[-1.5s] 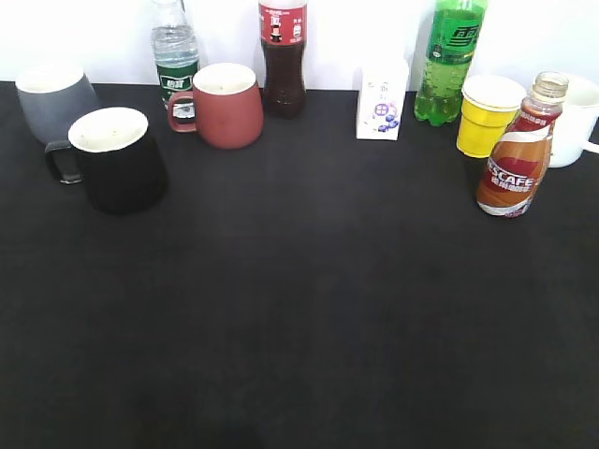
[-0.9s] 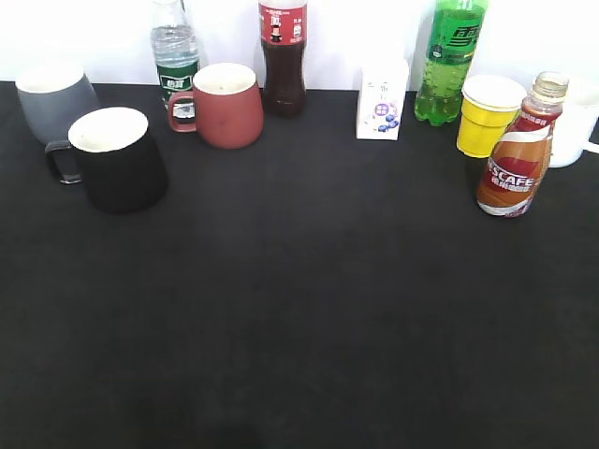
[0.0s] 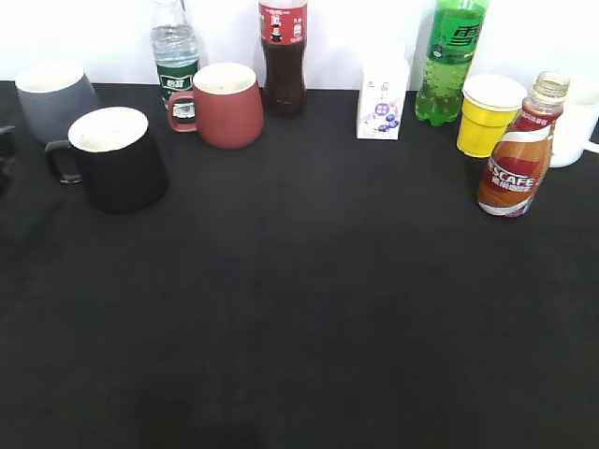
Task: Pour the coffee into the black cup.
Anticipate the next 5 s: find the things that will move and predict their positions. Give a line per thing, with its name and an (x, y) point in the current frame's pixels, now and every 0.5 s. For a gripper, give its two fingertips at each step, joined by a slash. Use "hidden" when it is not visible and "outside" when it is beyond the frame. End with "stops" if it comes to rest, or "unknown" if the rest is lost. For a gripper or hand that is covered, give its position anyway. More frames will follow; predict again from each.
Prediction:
black cup: (115, 160) (121, 154) (126, 147) (132, 141) (254, 140) (275, 164) (276, 164) (276, 163) (276, 162) (301, 166) (370, 178)
Nescafe coffee bottle: (520, 150) (520, 150) (520, 150) (520, 150) (520, 150) (520, 150) (520, 150) (520, 150) (525, 149) (521, 129) (502, 75)
robot's left gripper: outside/(13, 137) (7, 176)/(53, 173) (46, 152)/(79, 153) (97, 115)/(102, 116) (242, 100)/(245, 103) (257, 118)/(260, 121) (255, 118)/(259, 120) (255, 117)/(259, 120) (254, 117)/(258, 119) (254, 117)/(258, 119) (357, 122)/(361, 125)
robot's right gripper: outside outside outside outside outside outside (536, 188)/(593, 173) (527, 200)/(580, 198) (479, 178)/(530, 168) (475, 165)/(514, 153) (442, 96)/(477, 44)

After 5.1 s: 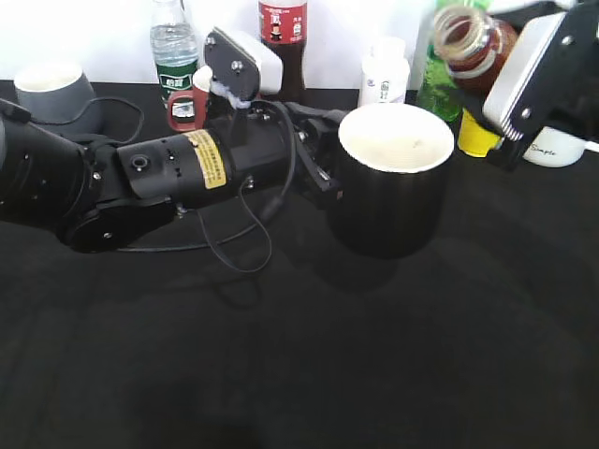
black cup: (387, 181) (387, 182) (388, 183) (388, 184) (388, 187) (387, 189) (303, 172) (168, 147) (146, 159) stops
Nescafe coffee bottle: (497, 62) (492, 57) (486, 53) (482, 49) (480, 48) (481, 41) (486, 31) (495, 29) (501, 37) (500, 67) (486, 128)
robot's left gripper: (359, 123)/(363, 126) (359, 123)/(363, 126) (362, 121)/(366, 124) (362, 124)/(366, 127) (362, 127)/(366, 130) (361, 128)/(365, 131) (352, 123)/(356, 126) (122, 114)/(127, 115) (103, 139)/(115, 140) (91, 155)/(113, 161) (102, 142)/(124, 151)
robot's right gripper: (446, 85)/(475, 26) (453, 60)/outside (455, 60)/outside (456, 57)/outside (461, 49)/outside (462, 32)/outside (430, 66)/(455, 2) (437, 59)/(480, 33) (443, 61)/(486, 36) (451, 90)/(494, 81) (445, 153)/(485, 145)

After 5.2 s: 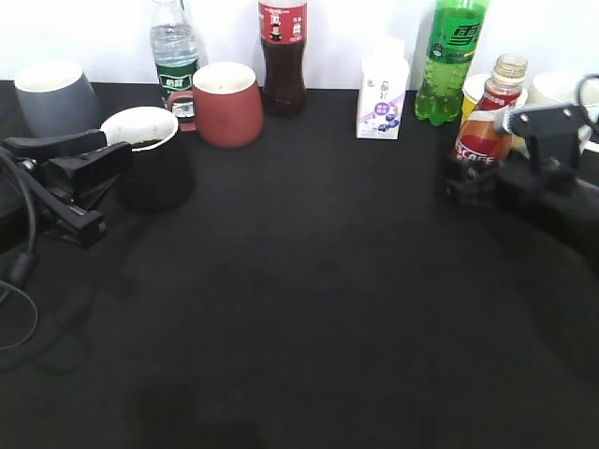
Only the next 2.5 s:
robot's left gripper: (102, 143)/(124, 152) (75, 201)/(117, 204) outside outside stops
robot's right gripper: (449, 167)/(495, 159) (527, 190)/(585, 183) outside outside stops

